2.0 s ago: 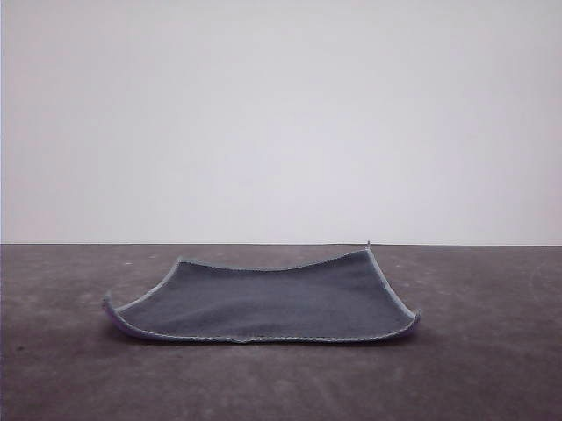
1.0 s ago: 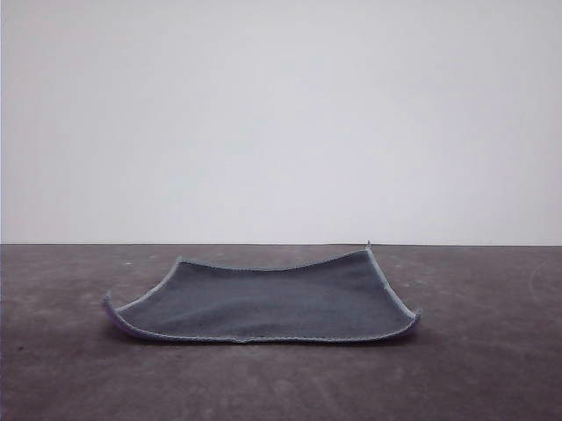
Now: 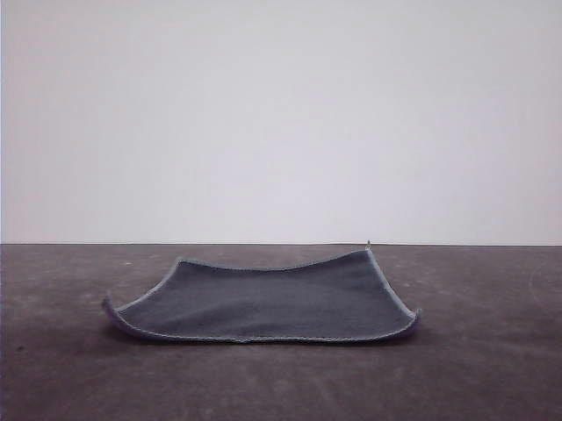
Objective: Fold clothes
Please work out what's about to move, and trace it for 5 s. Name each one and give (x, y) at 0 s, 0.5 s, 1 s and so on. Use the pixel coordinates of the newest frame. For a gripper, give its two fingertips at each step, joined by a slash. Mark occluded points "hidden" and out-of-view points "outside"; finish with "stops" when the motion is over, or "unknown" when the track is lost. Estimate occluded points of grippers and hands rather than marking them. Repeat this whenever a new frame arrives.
robot's left gripper: outside outside outside (10, 112)/(37, 93) (87, 181)/(110, 159) (145, 210)/(166, 192) (164, 236)/(184, 219) (167, 267)/(187, 251) (187, 275)/(206, 258) (199, 266)/(201, 264) (201, 264)/(201, 264)
robot's right gripper: outside (547, 50)/(548, 51) (530, 113)/(530, 113) (510, 107)/(552, 128) (459, 145)/(495, 169) (406, 165)/(437, 189) (373, 199)/(401, 224) (350, 219)/(377, 244) (341, 218)/(367, 243) (345, 251)/(351, 258) (346, 252)/(346, 252)

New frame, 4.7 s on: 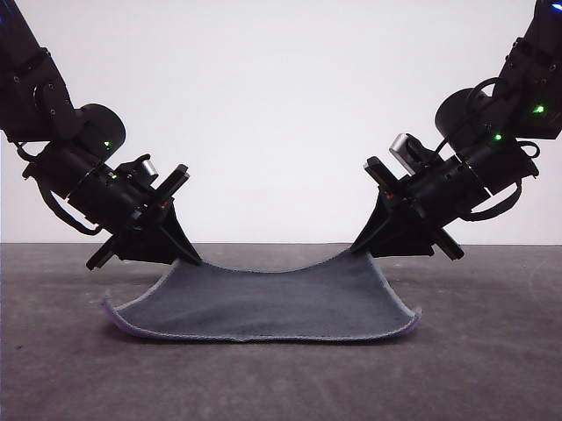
grey and purple cloth: (268, 303) (267, 299) (267, 295) (269, 293) (269, 292) (268, 293) (265, 297) (263, 306) (262, 313) stops
robot's left gripper: (200, 265)/(200, 264) (203, 263)/(203, 262) (194, 247)/(195, 246) (184, 255)/(184, 255) (183, 264)/(183, 264) (166, 268)/(166, 268) (155, 272)/(155, 271) (142, 284)/(164, 259) (145, 267)/(151, 261) (118, 159)/(118, 158) (76, 72)/(77, 72)
robot's right gripper: (347, 253)/(348, 253) (342, 251)/(343, 251) (351, 252)/(351, 253) (372, 258)/(372, 258) (380, 260)/(380, 261) (383, 267)/(383, 267) (391, 273)/(392, 273) (382, 259)/(407, 289) (390, 262)/(390, 262) (416, 151)/(416, 151) (463, 54)/(463, 54)

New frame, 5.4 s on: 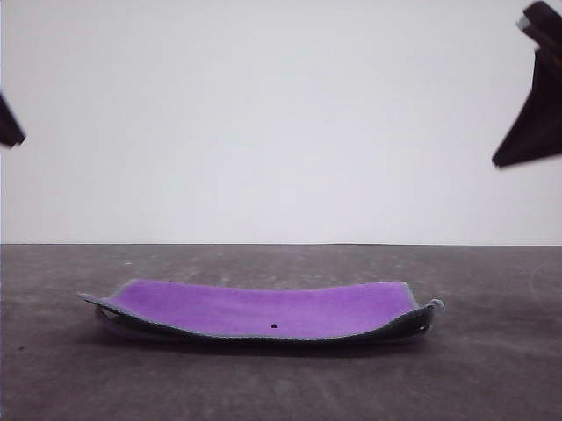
grey and purple cloth: (262, 313) (262, 313) (262, 313) (261, 314) (253, 313) (232, 305) (208, 290) (197, 288) (189, 288) (187, 293) (186, 300)
robot's left gripper: (20, 137)/(21, 137) (12, 180)/(13, 179) (12, 179)/(13, 178) (12, 179)/(13, 178) (12, 178)/(13, 178) (15, 174)/(16, 174) (16, 173)/(17, 173) (18, 170)/(19, 170) (18, 170)/(19, 170) (18, 170)/(19, 170) (5, 172)/(6, 171)
robot's right gripper: (490, 163)/(490, 163) (453, 233)/(468, 246) (402, 277)/(440, 314) (375, 291)/(409, 330) (362, 285)/(362, 285) (288, 226)/(288, 226) (196, 211)/(196, 211) (146, 244)/(146, 244) (136, 239)/(136, 239) (133, 237)/(162, 273) (192, 208)/(192, 208)

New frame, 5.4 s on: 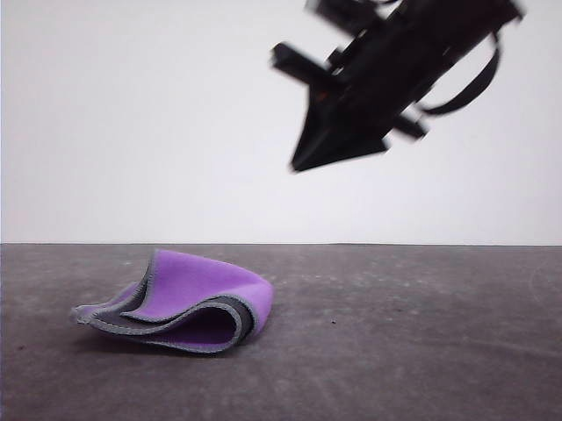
robot's right gripper: (295, 159)/(295, 159) (442, 38)/(442, 38) outside outside outside outside outside outside outside outside outside

